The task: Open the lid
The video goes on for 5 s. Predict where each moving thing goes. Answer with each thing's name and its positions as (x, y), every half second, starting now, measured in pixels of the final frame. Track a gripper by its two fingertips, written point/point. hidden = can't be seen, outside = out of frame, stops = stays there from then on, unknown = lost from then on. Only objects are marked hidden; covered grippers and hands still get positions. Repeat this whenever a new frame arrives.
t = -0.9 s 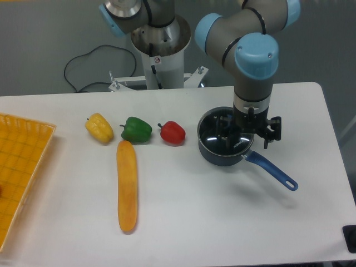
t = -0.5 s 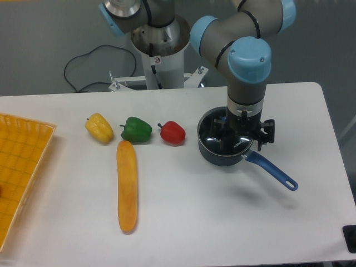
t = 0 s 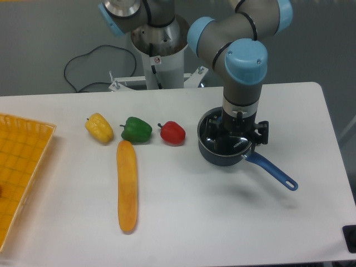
gripper: (251, 149)/(217, 146) (246, 147)/(214, 144) (249, 142)/(217, 141) (252, 132)/(221, 134) (248, 130)/(217, 131) (244, 130)/(214, 131) (241, 128)/(212, 129) (247, 127)/(218, 127) (243, 127)/(214, 127) stops

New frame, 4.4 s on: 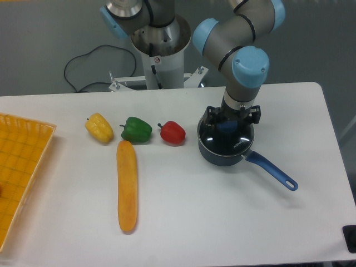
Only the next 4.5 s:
glass lid with blue knob: (226, 132) (226, 132) (226, 132) (226, 132) (226, 132) (226, 132) (226, 133) (226, 136) (220, 147) (216, 152)
gripper: (243, 128)/(214, 128) (244, 126)/(215, 127) (244, 126)/(216, 127) (243, 126)/(216, 127) (242, 127)/(216, 128) (237, 128)/(217, 129) (236, 128)/(217, 129) (237, 133)/(217, 133) (230, 144)/(209, 143) (225, 151)/(203, 149)

